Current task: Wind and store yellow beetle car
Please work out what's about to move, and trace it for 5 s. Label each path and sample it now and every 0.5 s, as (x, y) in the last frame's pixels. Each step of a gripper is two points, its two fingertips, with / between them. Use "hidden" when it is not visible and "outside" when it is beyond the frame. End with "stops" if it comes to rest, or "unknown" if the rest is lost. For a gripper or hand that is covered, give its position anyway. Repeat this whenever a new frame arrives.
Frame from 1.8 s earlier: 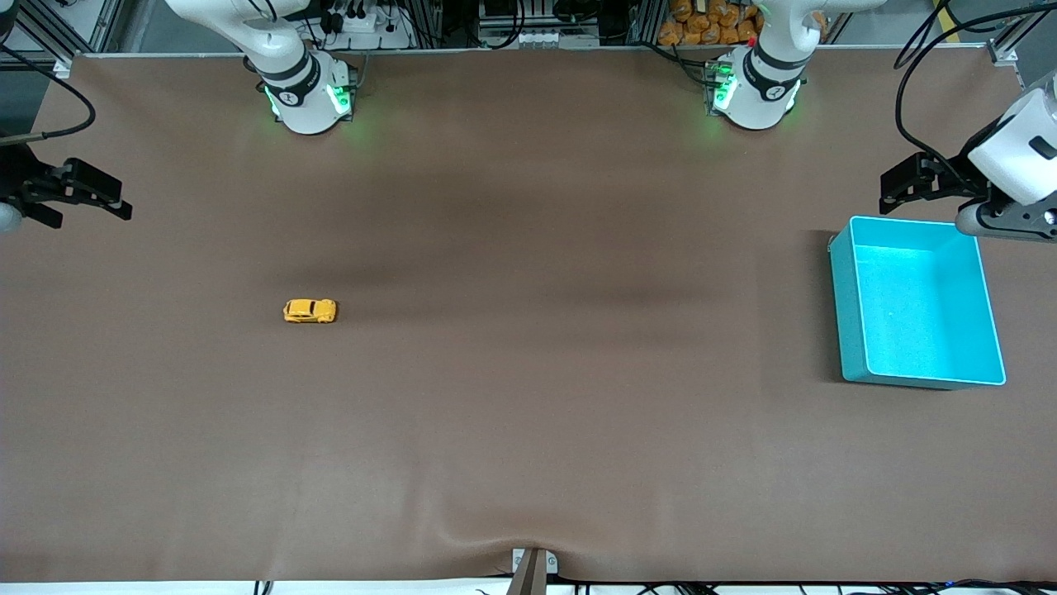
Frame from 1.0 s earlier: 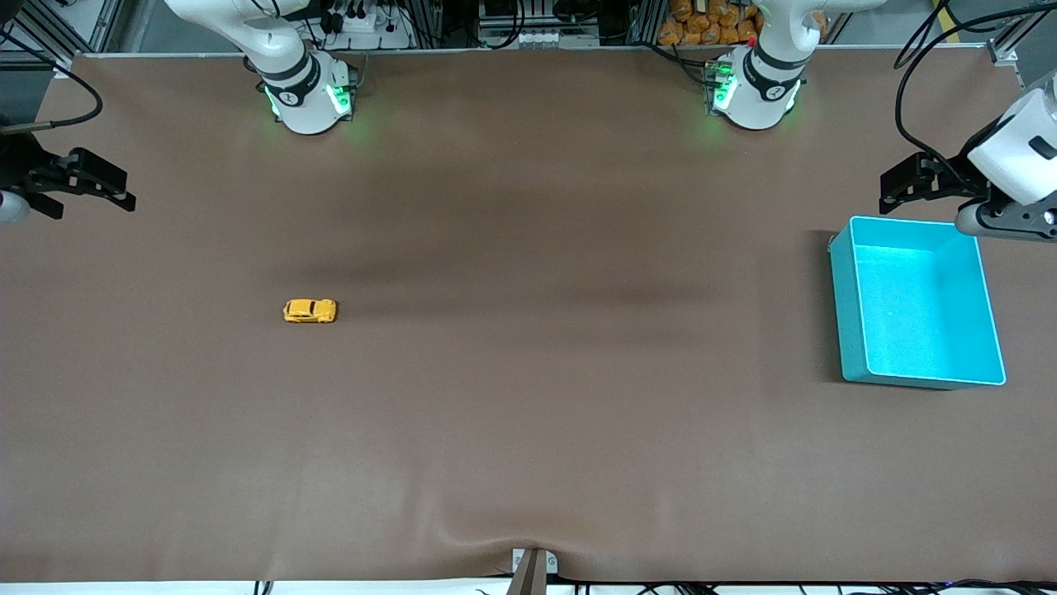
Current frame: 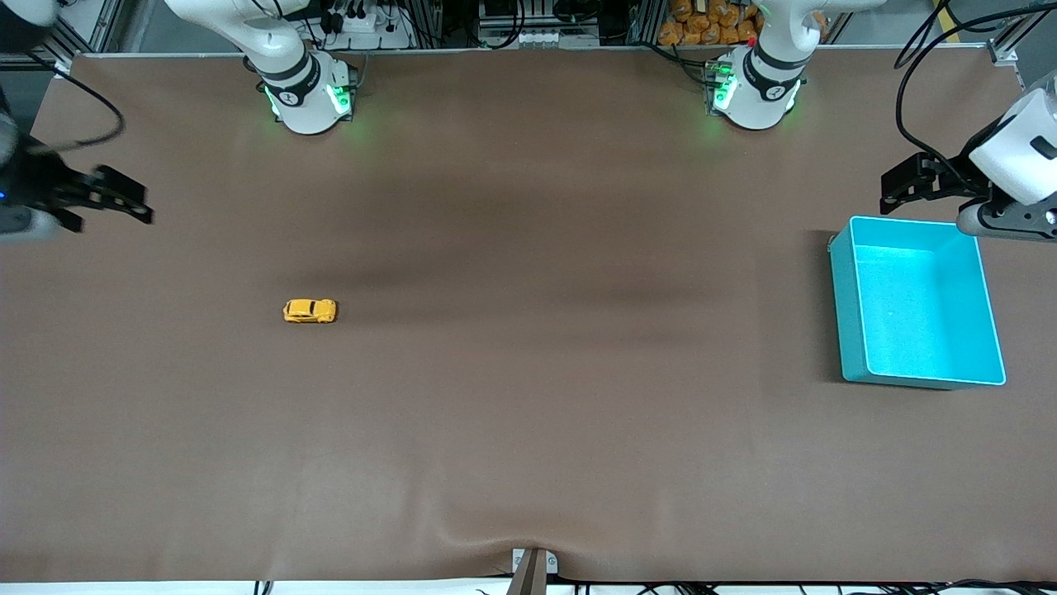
robot's left gripper: (886, 208)/(958, 215) (888, 206)/(961, 213) (891, 210)/(964, 217) (897, 213)/(970, 219) (896, 214)/(969, 219) (897, 217)/(970, 222) (908, 224)/(981, 228) stops
robot's right gripper: (83, 225)/(147, 217) (180, 272)/(235, 252) (234, 298)/(274, 265) (269, 320)/(288, 278) (287, 322)/(294, 288) (293, 325)/(299, 293) (302, 328)/(307, 296) stops

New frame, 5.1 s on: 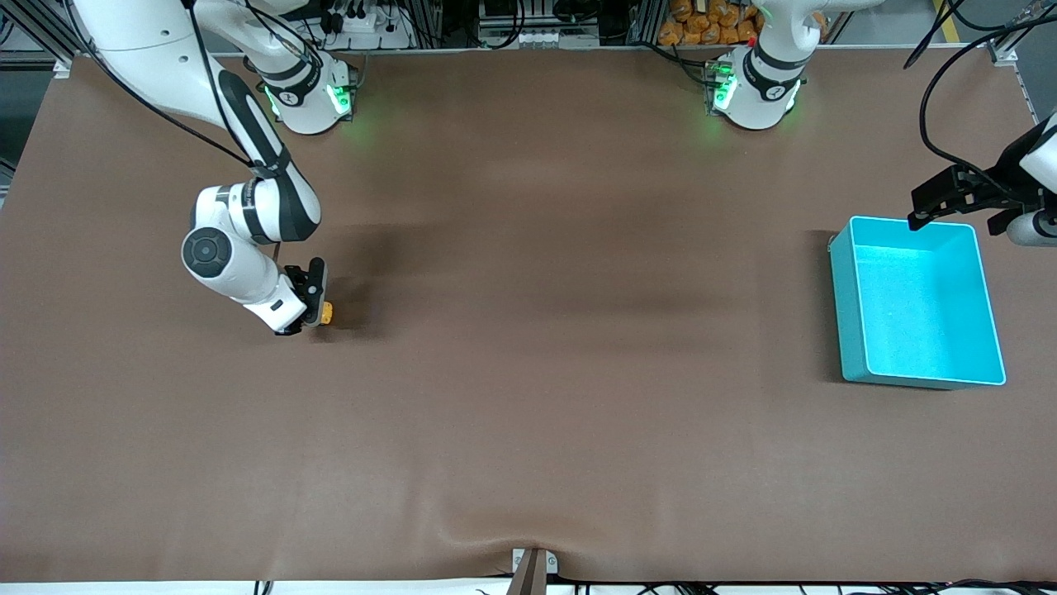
yellow beetle toy car: (306, 312) (291, 312) (280, 312) (268, 313) (254, 314) (241, 314) (229, 314) (245, 315) (308, 320) (534, 328) (761, 323)
robot's right gripper: (304, 321)/(307, 302) (289, 322)/(292, 303) (277, 322)/(280, 303) (265, 322)/(268, 303) (252, 323)/(254, 304) (238, 323)/(241, 304) (224, 323)/(228, 304) (217, 323)/(222, 298) (190, 331)/(195, 300) (181, 335)/(186, 304) (175, 338)/(181, 306)

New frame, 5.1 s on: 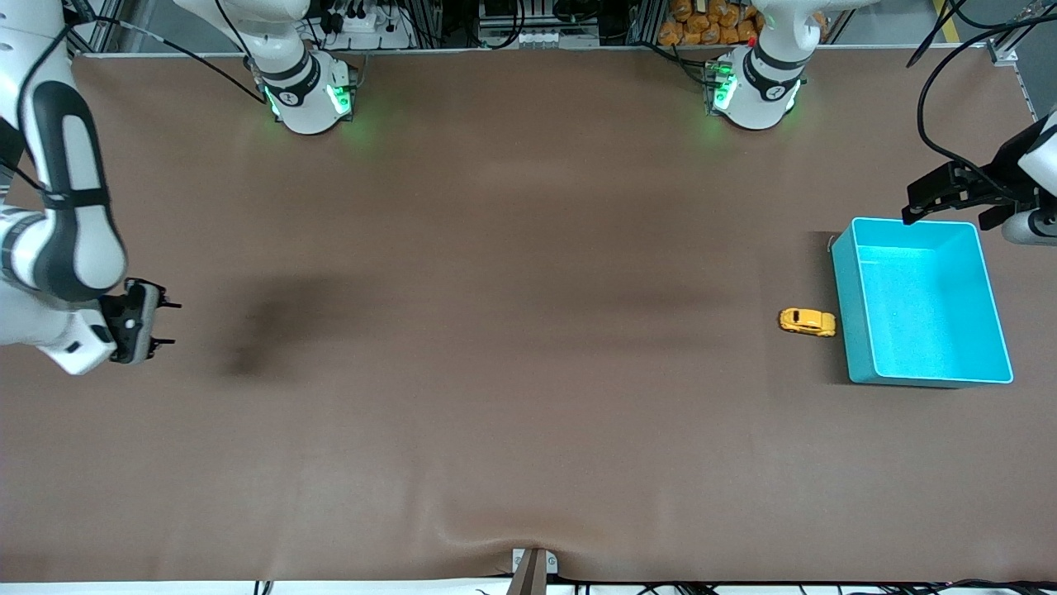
robot's left gripper: (908, 218)/(978, 223) (909, 220)/(979, 225) (895, 242)/(960, 244) (859, 298)/(912, 279) (807, 329)/(839, 295) (810, 327)/(824, 286) (812, 335)/(818, 293) (809, 340)/(814, 299) (805, 340)/(810, 305) (802, 339)/(804, 319) (812, 328)/(816, 306)
robot's right gripper: (168, 340)/(174, 307) (106, 363)/(124, 326) (72, 365)/(102, 326) (58, 305)/(107, 262) (54, 264)/(112, 234) (47, 247)/(114, 230) (56, 217)/(122, 208) (63, 213)/(127, 207) (61, 212)/(124, 207) stops

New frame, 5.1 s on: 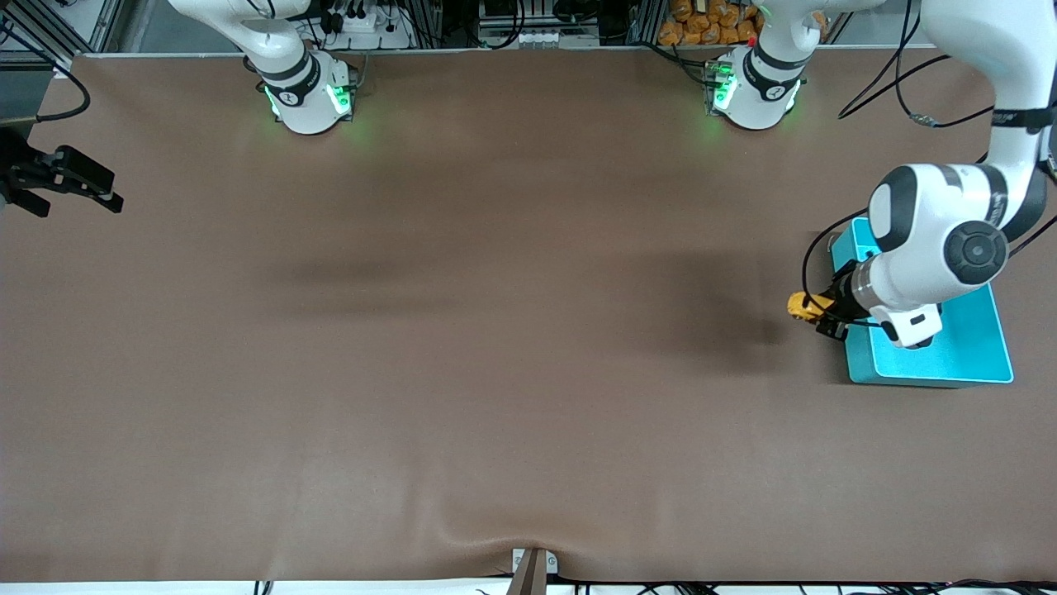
yellow beetle toy car: (816, 309) (893, 287) (938, 279) (922, 292) (916, 297) (910, 302) (906, 305) (901, 308) stops
robot's left gripper: (816, 321)/(822, 300) (892, 295)/(909, 280) (926, 282)/(949, 274) (909, 296)/(932, 290) (905, 299)/(927, 294) (898, 304)/(920, 299) (896, 307)/(918, 302) (896, 315)/(941, 305) (920, 320)/(972, 310) (941, 276)/(1009, 266) (924, 249)/(993, 244)

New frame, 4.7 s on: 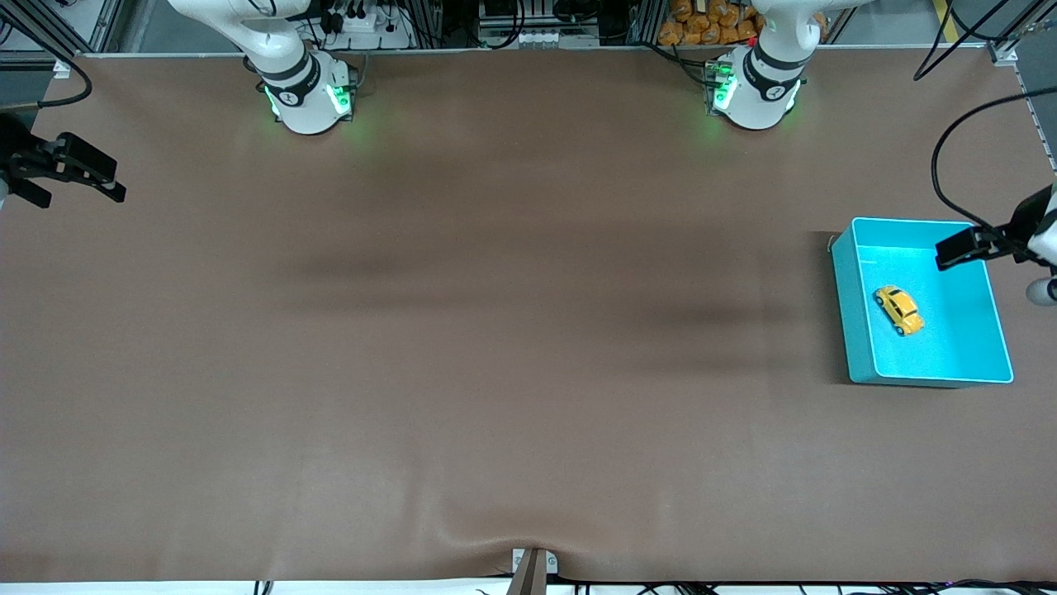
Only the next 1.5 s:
robot's left gripper: (941, 263)/(1011, 256) (900, 234)/(973, 234) (857, 207)/(931, 210) (848, 189)/(920, 193)

